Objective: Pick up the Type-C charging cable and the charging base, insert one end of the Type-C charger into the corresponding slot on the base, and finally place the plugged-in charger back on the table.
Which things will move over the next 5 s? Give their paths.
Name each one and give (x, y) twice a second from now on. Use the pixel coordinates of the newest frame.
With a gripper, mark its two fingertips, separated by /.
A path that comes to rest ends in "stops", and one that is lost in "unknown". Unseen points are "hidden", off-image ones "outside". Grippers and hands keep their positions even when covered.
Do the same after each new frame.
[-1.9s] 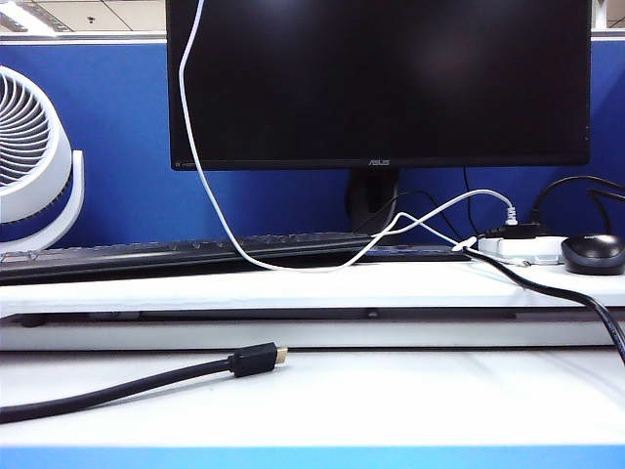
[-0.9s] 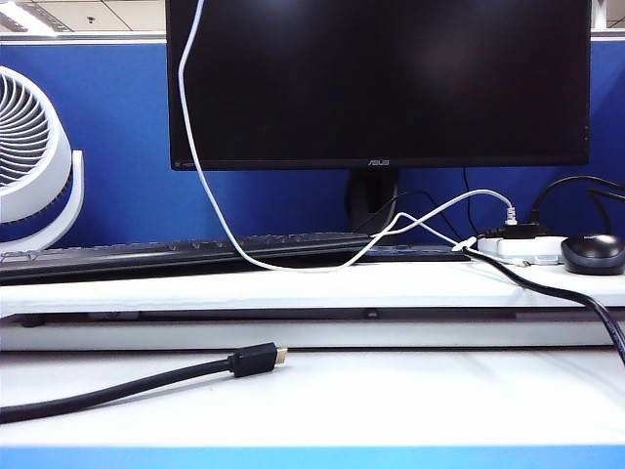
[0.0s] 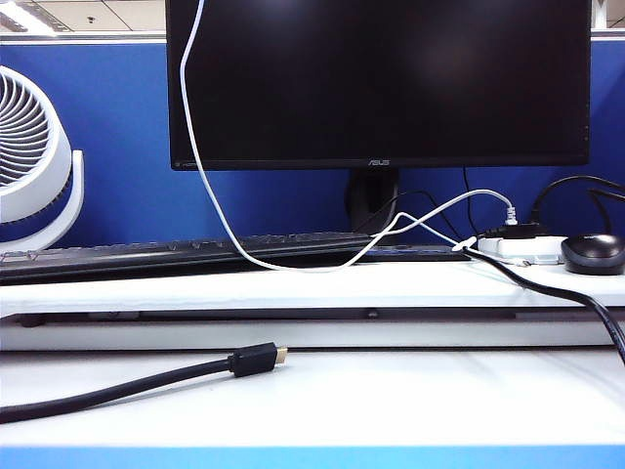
white charging base: hidden hidden hidden hidden hidden hidden hidden hidden (313, 63) (338, 137) (368, 214)
white Type-C cable: (243, 252) (243, 252) (245, 252) (242, 252) (242, 246) (249, 217) (241, 237) (233, 235) (239, 239) (277, 245) (336, 232)
robot's left gripper: outside outside outside outside outside outside outside outside (303, 46)/(319, 36) (339, 152)/(355, 147) (367, 222)/(383, 220)

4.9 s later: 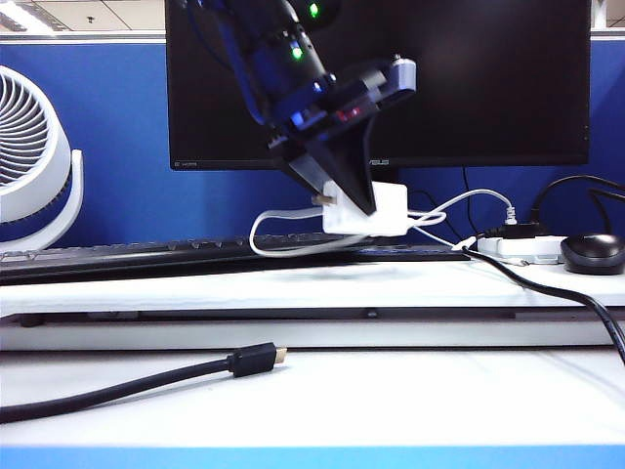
white charging base: (365, 208) (390, 252) (394, 256) stops
white Type-C cable: (334, 232) (353, 233) stops
robot's left gripper: (366, 221)/(382, 218) (390, 250)/(408, 248) (390, 267)/(421, 265) (383, 190)/(417, 181) outside outside outside outside outside outside (26, 204)/(26, 203)
robot's right gripper: outside outside outside outside outside outside outside outside (594, 85)/(596, 85) outside outside

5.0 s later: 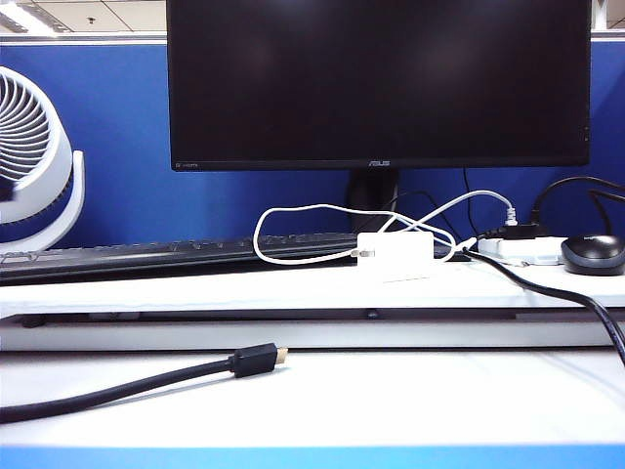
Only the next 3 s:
robot's left gripper: (25, 203)/(26, 203) outside stops

